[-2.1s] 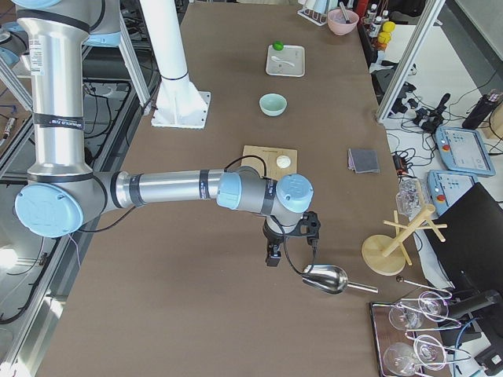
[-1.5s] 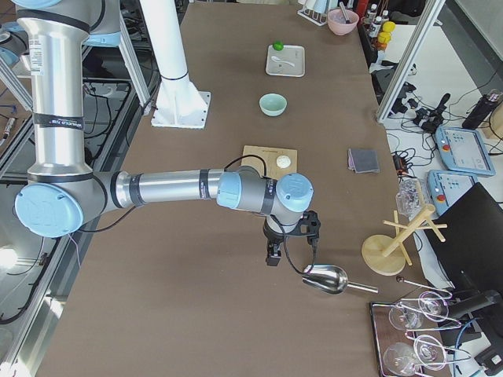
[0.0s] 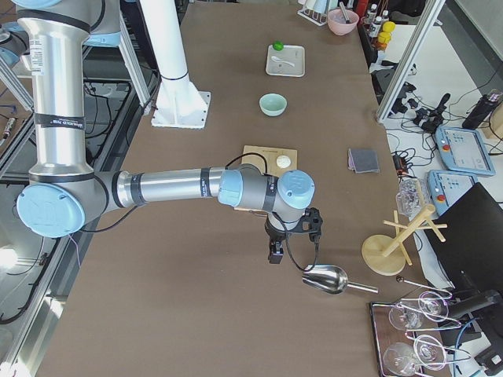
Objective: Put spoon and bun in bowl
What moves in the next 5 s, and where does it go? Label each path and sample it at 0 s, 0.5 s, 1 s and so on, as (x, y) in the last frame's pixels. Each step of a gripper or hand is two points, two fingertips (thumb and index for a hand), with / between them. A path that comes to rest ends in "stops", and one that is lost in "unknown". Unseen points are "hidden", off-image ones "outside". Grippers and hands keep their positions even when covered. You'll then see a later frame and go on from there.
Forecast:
bystander's hand: outside outside outside outside outside (37, 126)/(30, 131) (44, 130)/(38, 135) (52, 134)/(46, 138) (57, 137)/(51, 141) stops
robot's left gripper: outside (294, 0)/(290, 8) (302, 18)/(296, 24) (298, 38)/(293, 44) (296, 51)/(292, 59) (296, 55)/(291, 63) (291, 58)/(287, 66) (287, 62)/(283, 69) (286, 63)/(282, 68) (285, 66)/(284, 67) (290, 60)/(290, 61)
robot's right gripper: (271, 230)/(271, 258) (274, 228)/(274, 255) (286, 216)/(289, 243) (282, 215)/(285, 242) (281, 211)/(283, 238) (285, 204)/(287, 230) (285, 194)/(291, 218) (284, 190)/(291, 214) (284, 187)/(291, 210) (284, 182)/(290, 205) (285, 176)/(291, 199)

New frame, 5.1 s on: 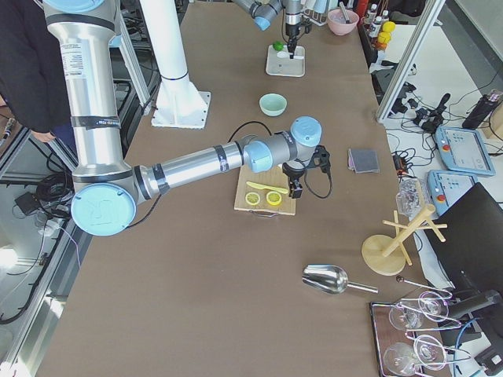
white spoon: (288, 55) (287, 64) (286, 74) (284, 81) (282, 83) (278, 88) (274, 93) hidden hidden (281, 102) (281, 102)
white bun: hidden hidden hidden (283, 161) (285, 158) (289, 149) (294, 139) (295, 135) (296, 131) (292, 111) (288, 105)
bystander's hand: (54, 138)/(48, 142) (47, 135)/(40, 139) (39, 131)/(32, 136) (33, 129)/(26, 134) outside outside outside outside (76, 112)/(82, 111) (70, 120)/(75, 115) (68, 122)/(73, 117)
robot's left gripper: (292, 60)/(292, 61) (297, 67)/(296, 68) (293, 79)/(293, 80) (288, 87)/(288, 87) (287, 88)/(287, 88) (284, 93)/(284, 93) (279, 98)/(279, 98) (279, 99)/(279, 99) (285, 95)/(283, 99) (306, 73)/(304, 79) (322, 30)/(317, 38)
robot's right gripper: (285, 173)/(291, 195) (283, 164)/(287, 184) (285, 152)/(286, 169) (283, 152)/(284, 168) (281, 157)/(281, 165) (288, 146)/(287, 150) (292, 138)/(292, 140) (294, 134)/(294, 136) (294, 130)/(294, 132) (290, 110)/(290, 112) (286, 97)/(286, 99)

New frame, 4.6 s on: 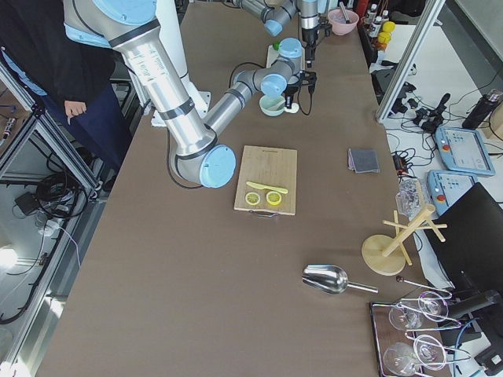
white bun: (292, 108) (287, 104) (283, 100) (279, 97) (276, 99) (272, 101) (268, 103) stops
bystander's hand: (68, 121)/(74, 116) (67, 122)/(73, 117) (66, 123)/(72, 118) (65, 124)/(71, 119) (63, 127)/(69, 122) (60, 130)/(66, 125) (58, 132)/(64, 128) (77, 146)/(82, 144) (87, 162)/(91, 162) (50, 179)/(56, 181) (13, 197)/(21, 201)
robot's left gripper: (311, 65)/(308, 71) (323, 26)/(318, 34) (324, 18)/(320, 26) (325, 18)/(321, 26) (323, 18)/(319, 26) (324, 6)/(320, 16) outside outside outside outside outside
robot's right gripper: (289, 107)/(289, 109) (287, 95)/(287, 96) (283, 90)/(283, 92) (277, 94)/(277, 96) (279, 93)/(279, 104) (288, 115)/(292, 131) (301, 177)/(305, 198) (301, 226)/(300, 253) (291, 243)/(285, 271) (286, 245)/(279, 273) (285, 243)/(278, 270)

